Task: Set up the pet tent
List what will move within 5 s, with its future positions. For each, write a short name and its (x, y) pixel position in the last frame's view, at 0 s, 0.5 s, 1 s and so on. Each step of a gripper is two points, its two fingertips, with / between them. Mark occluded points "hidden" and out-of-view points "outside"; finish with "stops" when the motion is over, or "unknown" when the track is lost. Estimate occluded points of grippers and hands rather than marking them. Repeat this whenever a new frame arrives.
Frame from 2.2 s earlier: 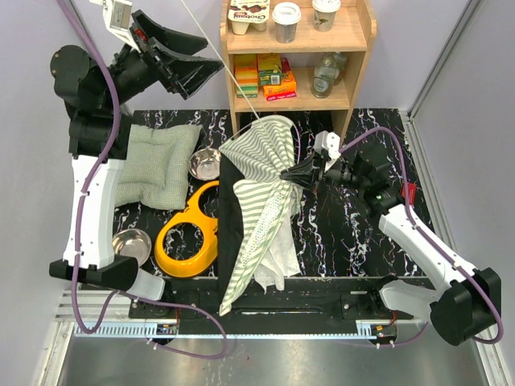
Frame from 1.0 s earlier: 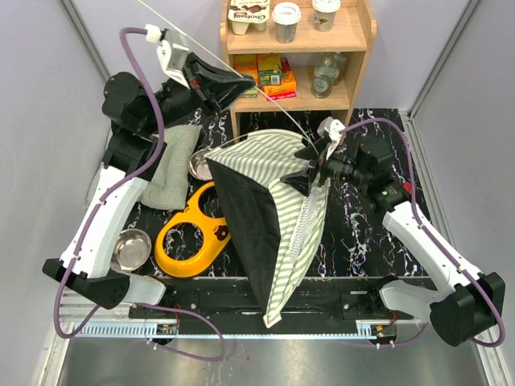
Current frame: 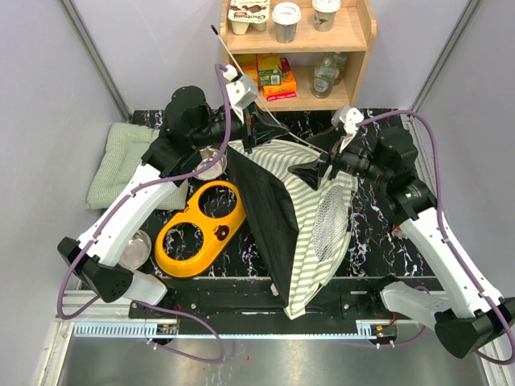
green striped fabric pet tent: (296, 211) (270, 243) (244, 275) (236, 281) (236, 280) (243, 271) (243, 272) (238, 270) (241, 269) (250, 269) (247, 271)
thin white tent pole: (325, 153) (302, 178) (279, 204) (274, 210) (275, 205) (280, 196) (280, 197) (285, 204) (298, 209) (305, 209) (302, 211)
robot's left gripper: (287, 128)/(287, 128) (291, 130)/(291, 130) (290, 152)/(290, 152) (290, 156)/(290, 156) (279, 148)/(288, 170) (260, 171)/(271, 194) (264, 203)/(273, 225) (264, 211)/(264, 211) (274, 158)/(277, 173) (265, 205)/(273, 231) (268, 214)/(274, 239)
robot's right gripper: (289, 167)/(304, 141) (288, 127)/(295, 109) (274, 118)/(278, 107) (282, 105)/(282, 105) (302, 86)/(302, 86) (315, 82)/(315, 82) (315, 83)/(315, 83) (316, 89)/(316, 89) (336, 93)/(336, 93) (337, 97)/(337, 97) (337, 98)/(337, 98)

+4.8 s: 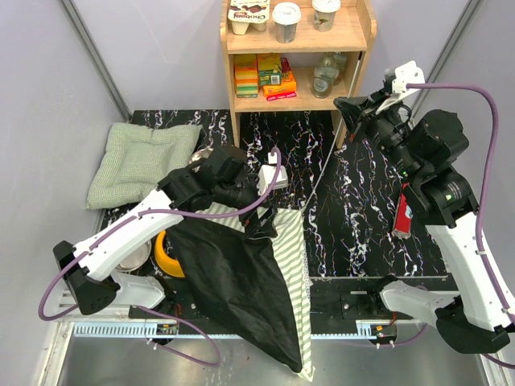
green striped fabric pet tent: (249, 269) (241, 265) (229, 248) (218, 240) (210, 236) (200, 238) (198, 245) (197, 247) (197, 248) stops
thin white tent pole: (303, 211) (301, 207) (295, 205) (281, 241) (277, 246) (267, 248) (263, 253) (262, 257) (262, 258) stops
robot's left gripper: (271, 207)/(277, 234) (272, 228)/(272, 228) (268, 175)/(268, 175) (259, 167)/(259, 167) (251, 159)/(251, 159) (246, 162)/(246, 162) (249, 174)/(249, 174) (242, 150)/(251, 169) (252, 155)/(260, 171) (260, 168)/(260, 168) (261, 168)/(261, 168)
robot's right gripper: (337, 98)/(337, 98) (336, 99)/(336, 99) (324, 103)/(324, 103) (280, 158)/(280, 158) (280, 175)/(280, 175) (268, 186)/(268, 186) (263, 188)/(263, 188) (263, 193)/(263, 193) (263, 193)/(263, 193) (263, 194)/(263, 194) (264, 202)/(270, 186)

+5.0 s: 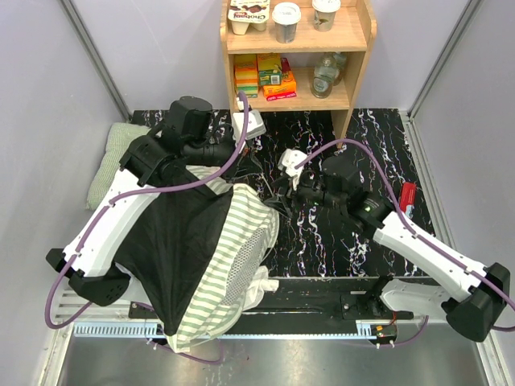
robot's left gripper: (262, 168)/(262, 168) (265, 173)/(265, 173) (265, 174)/(265, 174) (246, 164)/(252, 190) (232, 193)/(234, 199) (232, 181)/(232, 181) stops
robot's right gripper: (264, 202)/(271, 185) (264, 198)/(271, 180) (258, 181)/(258, 180) (259, 177)/(259, 177) (259, 177)/(259, 177) (257, 190)/(257, 190) (251, 194)/(251, 194) (247, 198)/(247, 198) stops

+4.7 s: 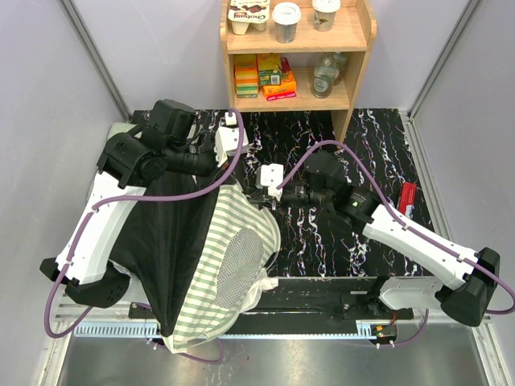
robot's right gripper: (247, 200)/(247, 200) (248, 196)/(248, 196) (249, 195)/(249, 195) (249, 195)/(249, 195) (247, 191)/(247, 191) (256, 193)/(256, 193) (251, 191)/(251, 191) stops

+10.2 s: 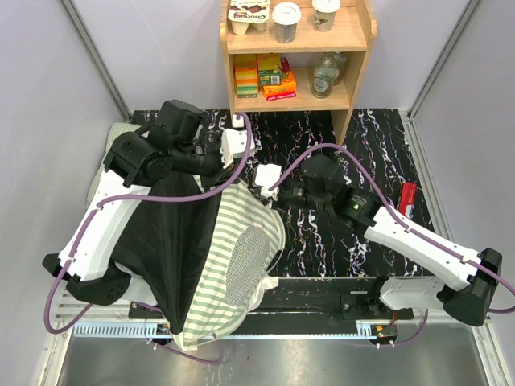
robot's left gripper: (240, 180)/(240, 180) (240, 181)/(240, 181) (241, 182)/(241, 182) (243, 187)/(243, 187) (242, 185)/(242, 185) (243, 189)/(244, 189) (235, 164)/(241, 195) (217, 174)/(223, 191) (231, 184)/(231, 184) (242, 186)/(242, 186) (245, 189)/(245, 189)

